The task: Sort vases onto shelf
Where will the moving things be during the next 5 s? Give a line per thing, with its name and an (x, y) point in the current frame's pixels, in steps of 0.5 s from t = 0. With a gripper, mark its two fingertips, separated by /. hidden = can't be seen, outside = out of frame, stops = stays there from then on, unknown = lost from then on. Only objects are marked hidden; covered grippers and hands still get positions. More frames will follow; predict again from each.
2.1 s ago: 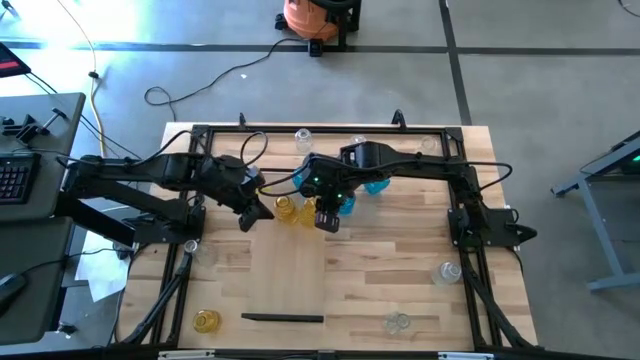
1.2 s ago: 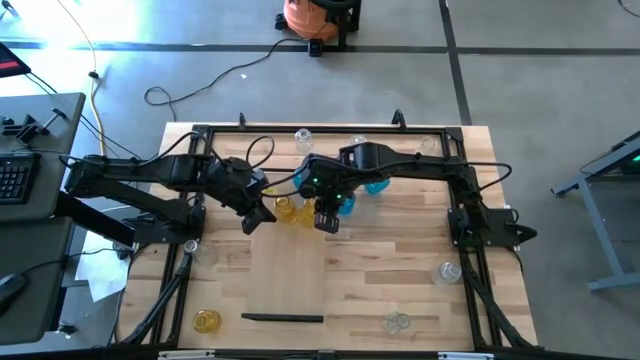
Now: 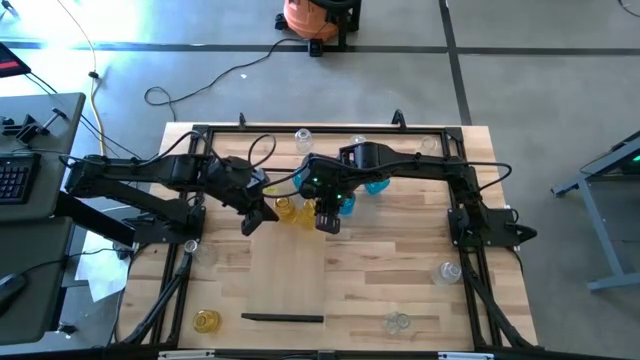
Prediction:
robot's right gripper: (315, 214)/(316, 211) (315, 216)/(316, 208) (315, 218)/(316, 210) (321, 218)/(322, 210) (318, 218)/(318, 210) (316, 214)/(317, 206) (317, 213)/(317, 205) (322, 210)/(323, 201) (327, 205)/(328, 196) (331, 202)/(331, 201) (328, 210)/(328, 210)

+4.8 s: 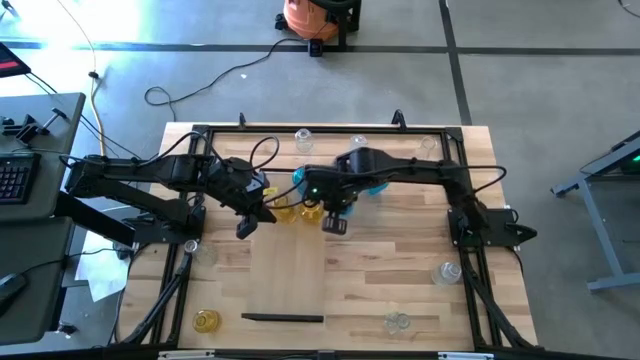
robot's left gripper: (275, 221)/(275, 221) (277, 223)/(277, 223) (269, 230)/(269, 230) (263, 206)/(263, 206) (268, 203)/(268, 203) (271, 204)/(271, 204) (253, 188)/(253, 188) (236, 179)/(236, 179) (236, 176)/(236, 176) (235, 164)/(235, 164) (235, 164)/(235, 164)
robot's right gripper: (328, 208)/(328, 208) (326, 209)/(326, 209) (325, 209)/(325, 209) (325, 209)/(325, 209) (324, 208)/(324, 208) (326, 204)/(326, 204) (340, 172)/(340, 172) (360, 126)/(360, 126) (355, 125)/(355, 125) (357, 137)/(357, 136) (352, 139)/(356, 131)

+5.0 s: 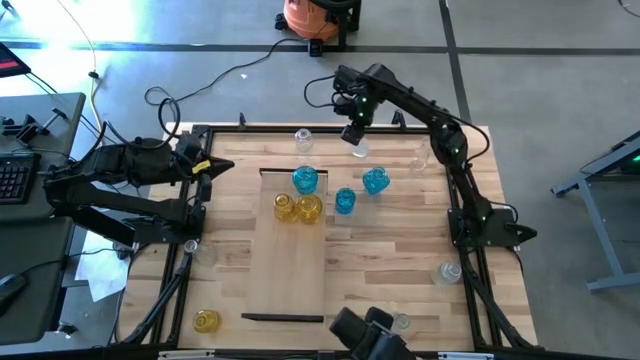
robot's right gripper: (352, 139)/(356, 131) (349, 144)/(355, 136) (355, 144)/(361, 137) (351, 145)/(358, 138) (351, 147)/(358, 140) (359, 152)/(366, 146) (361, 154)/(366, 148) (362, 152)/(363, 151) (363, 157)/(363, 156) (364, 148)/(364, 147) (368, 137)/(368, 137)

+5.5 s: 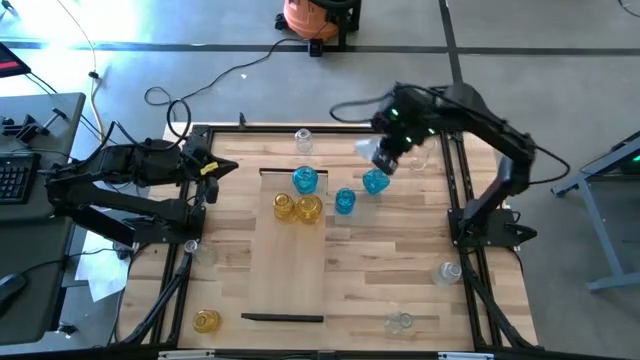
clear glass vase: (370, 149) (343, 207) (317, 265) (308, 266) (315, 249) (313, 248) (311, 248) (308, 254) (307, 261) stops
robot's left gripper: (238, 165)/(238, 165) (237, 169)/(237, 169) (236, 181)/(236, 181) (236, 183)/(236, 184) (243, 185)/(243, 185) (247, 208)/(247, 208) (251, 260)/(251, 260) (264, 247)/(264, 247) (277, 270)/(277, 270) (303, 279)/(303, 279) (304, 274)/(304, 274)
robot's right gripper: (376, 154)/(376, 153) (378, 218)/(379, 218) (324, 272)/(325, 272) (320, 268)/(320, 268) (326, 249)/(326, 248) (325, 246)/(325, 246) (323, 247)/(323, 247) (317, 257)/(317, 257) (317, 259)/(317, 259) stops

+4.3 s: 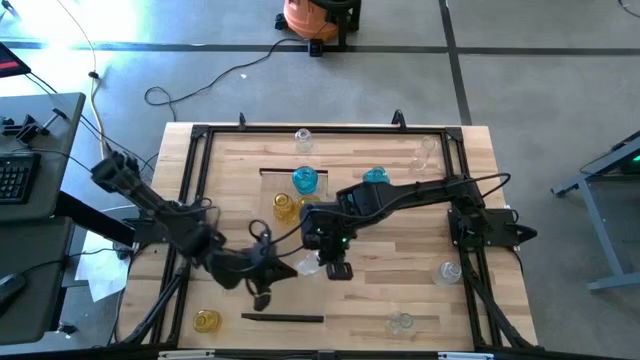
robot's left gripper: (297, 275)/(297, 275) (304, 275)/(304, 275) (301, 271)/(301, 271) (301, 268)/(301, 268) (298, 268)/(300, 274) (294, 261)/(297, 272) (299, 256)/(302, 266) (302, 262)/(305, 269) (303, 269)/(305, 274) (300, 270)/(302, 276) (296, 264)/(298, 270)

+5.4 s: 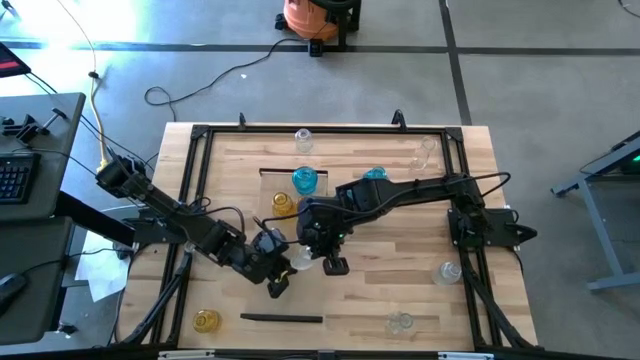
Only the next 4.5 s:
robot's left gripper: (294, 265)/(296, 270) (290, 266)/(293, 272) (285, 276)/(287, 282) (288, 266)/(290, 271) (289, 264)/(291, 270) (288, 266)/(290, 272) (290, 266)/(292, 271) stops
robot's right gripper: (312, 259)/(312, 257) (312, 260)/(312, 259) (309, 262)/(308, 261) (308, 262)/(308, 261) (308, 262)/(308, 261) (306, 261)/(306, 260) (304, 264)/(304, 263) stops

